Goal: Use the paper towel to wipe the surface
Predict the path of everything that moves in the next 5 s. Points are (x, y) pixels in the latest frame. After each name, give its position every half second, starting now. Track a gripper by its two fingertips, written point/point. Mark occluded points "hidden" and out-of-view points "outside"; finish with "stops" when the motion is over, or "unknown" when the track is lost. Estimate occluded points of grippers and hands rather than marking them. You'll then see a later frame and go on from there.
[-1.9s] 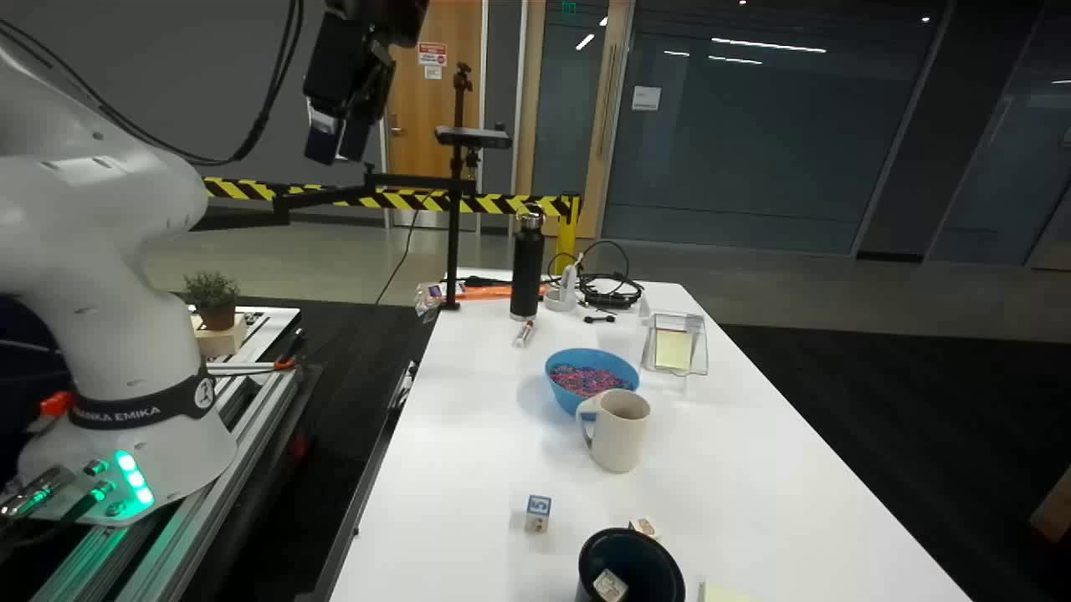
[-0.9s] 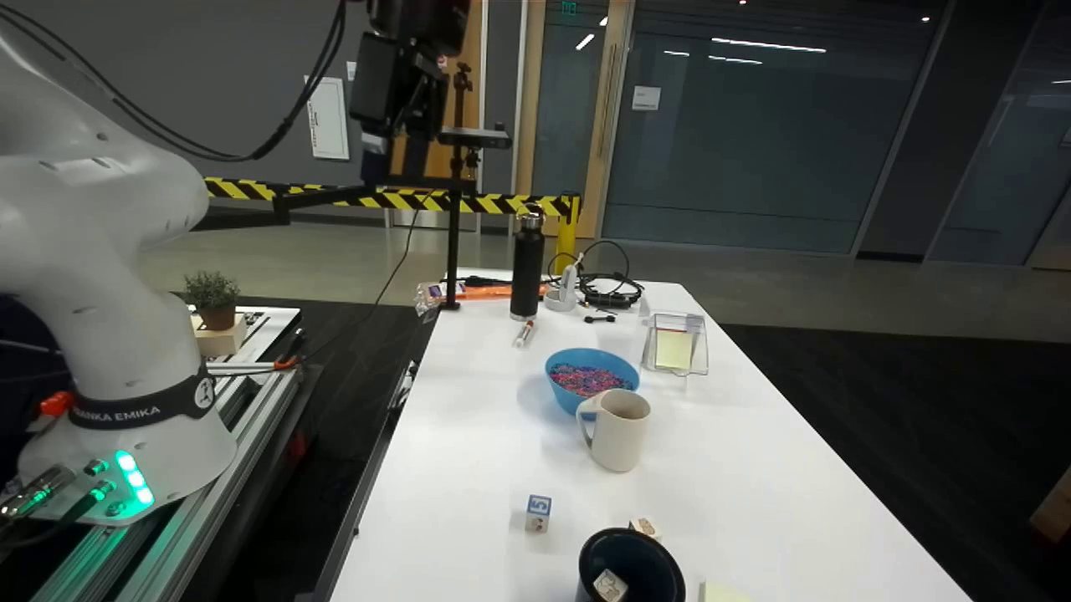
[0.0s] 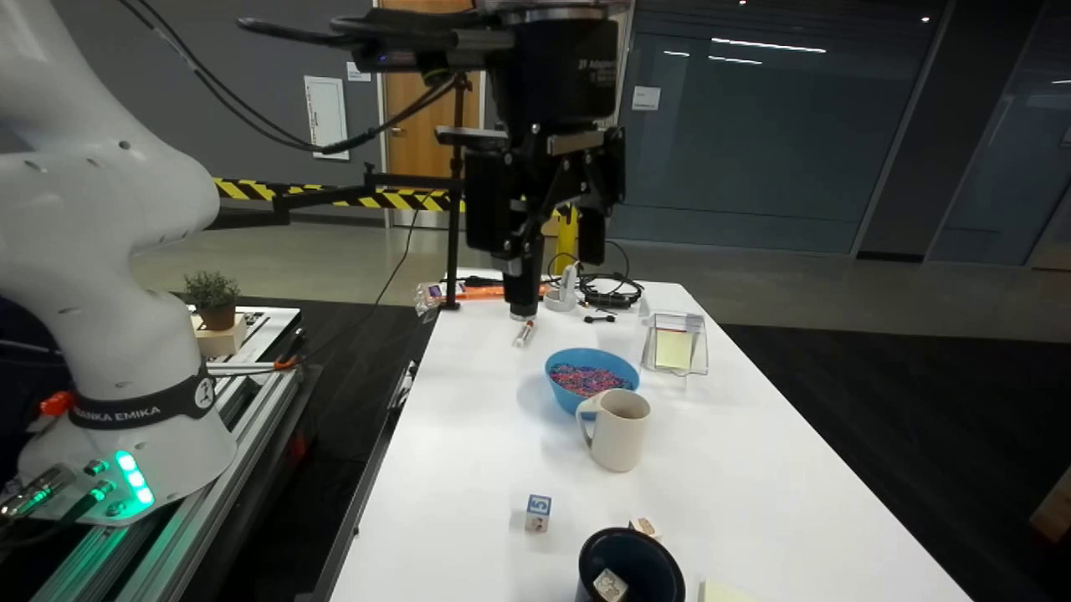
gripper: (520, 304)/(588, 267) (564, 373)/(647, 330) (560, 360)/(641, 321) (585, 418)/(672, 384) (589, 480)/(698, 465) outside outside outside outside outside outside

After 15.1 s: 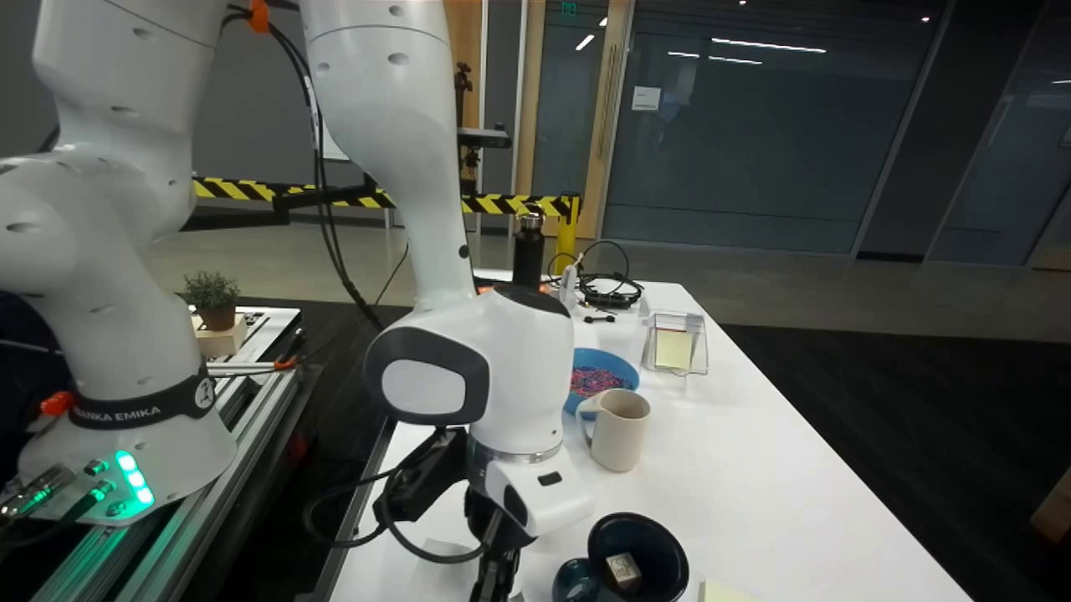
white paper towel: (458, 582) (462, 577) (427, 577) (406, 587) (438, 590) (452, 585) (465, 579) (459, 577) (428, 581) (435, 583) (439, 587)

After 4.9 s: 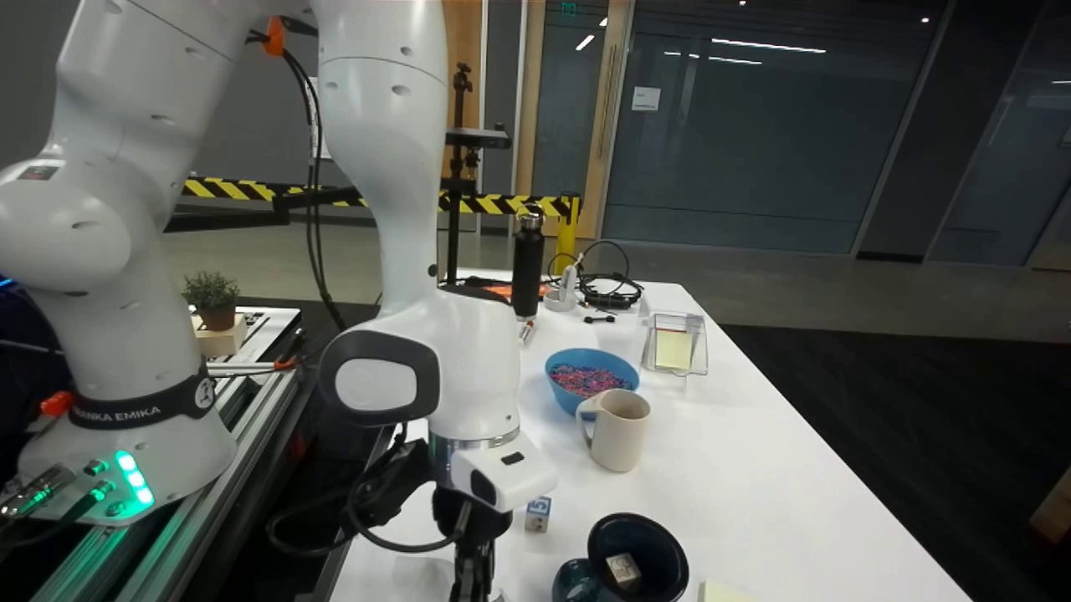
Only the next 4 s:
gripper: outside outside outside outside/(476, 599) outside/(468, 560) (474, 551)/(482, 497) (510, 493)/(509, 449) (528, 462)/(528, 420) (532, 443)/(532, 401)

